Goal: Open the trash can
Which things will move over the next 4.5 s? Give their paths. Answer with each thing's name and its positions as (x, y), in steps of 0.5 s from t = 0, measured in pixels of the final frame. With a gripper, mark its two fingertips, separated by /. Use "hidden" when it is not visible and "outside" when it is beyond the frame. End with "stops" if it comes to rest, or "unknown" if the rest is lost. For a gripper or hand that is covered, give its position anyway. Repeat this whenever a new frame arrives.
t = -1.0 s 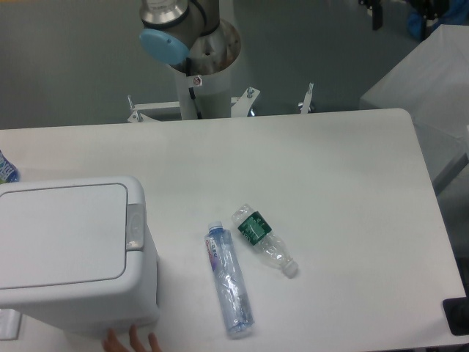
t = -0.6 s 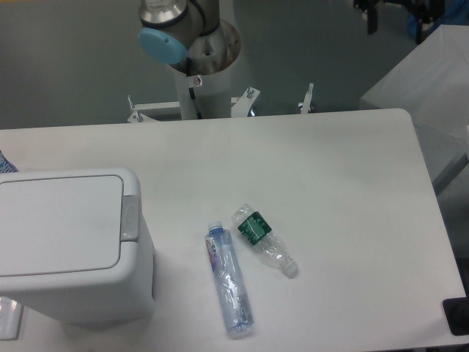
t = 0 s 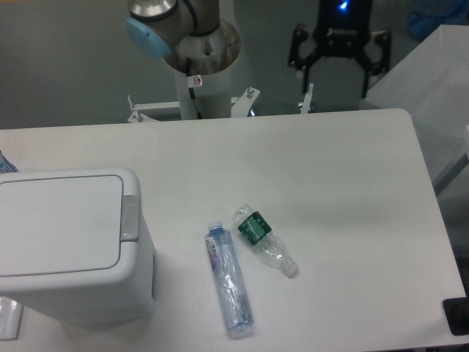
gripper: (363, 95)/(309, 91) (301, 145)/(247, 147) (234, 201)/(180, 206) (207, 214)/(152, 219) (193, 215)/(138, 219) (191, 216)/(136, 220) (190, 217)/(136, 221) (191, 219)/(137, 223) (197, 213)/(139, 216) (300, 190)/(245, 202)

